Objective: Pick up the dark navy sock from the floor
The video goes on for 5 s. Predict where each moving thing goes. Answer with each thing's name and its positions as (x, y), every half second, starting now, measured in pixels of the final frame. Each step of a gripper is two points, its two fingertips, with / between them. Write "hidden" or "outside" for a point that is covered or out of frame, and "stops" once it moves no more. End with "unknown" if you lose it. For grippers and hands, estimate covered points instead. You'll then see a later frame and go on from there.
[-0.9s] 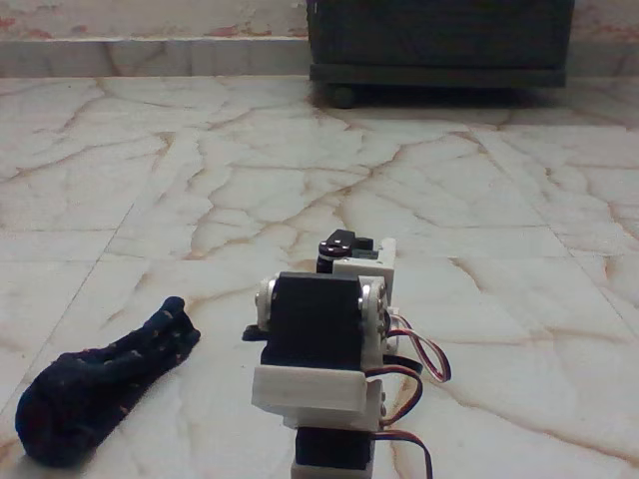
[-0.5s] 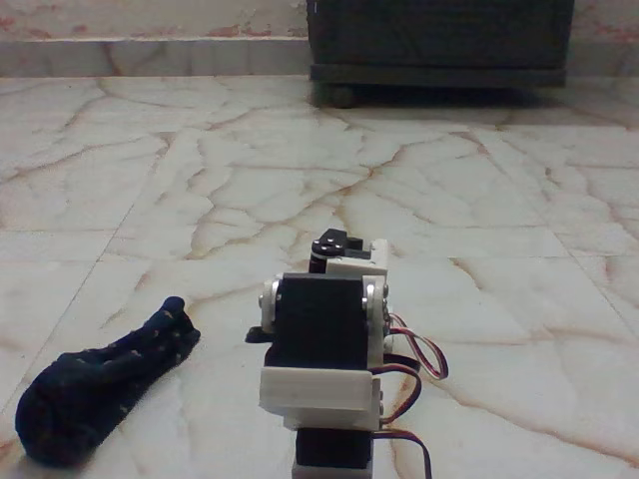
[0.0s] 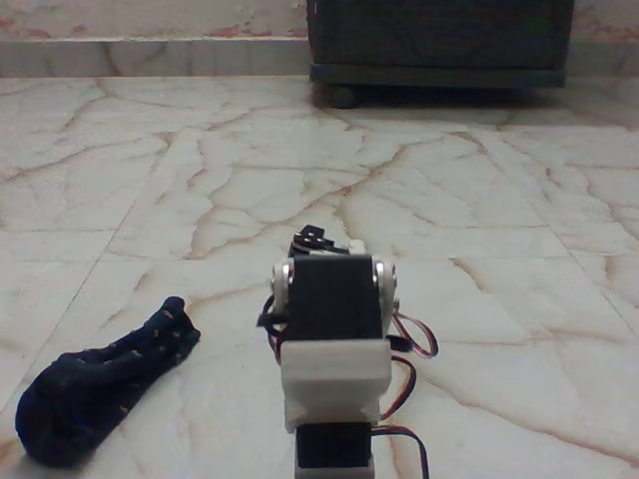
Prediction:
dark navy sock: (98, 385) (98, 385) (98, 385) (98, 385) (98, 385) (97, 386) (98, 393) (113, 405) (189, 374) (268, 370) (331, 340)
gripper: (334, 240)/(334, 240) (292, 334)/(292, 334) (217, 365)/(217, 365) (165, 386)/(160, 376) (121, 423)/(112, 412) (103, 455)/(94, 446) (100, 466)/(99, 464) (142, 458)/(142, 458) (213, 402)/(212, 402) (283, 368)/(283, 368) (366, 342)/(366, 342)

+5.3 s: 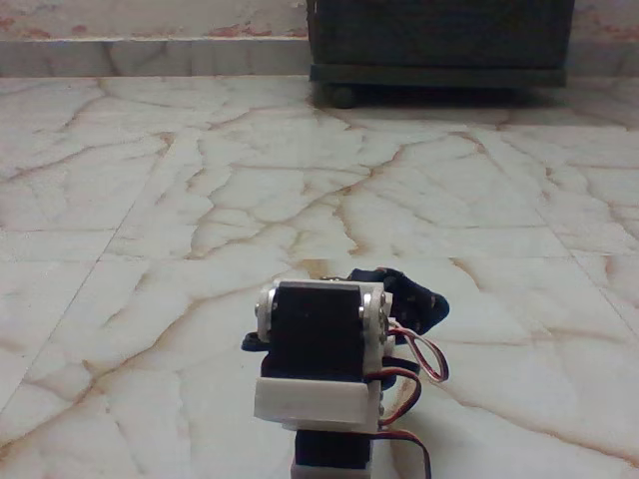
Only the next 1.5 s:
dark navy sock: (369, 321) (384, 263) stops
gripper: (372, 305)/(372, 305) (373, 236)/(372, 236) stops

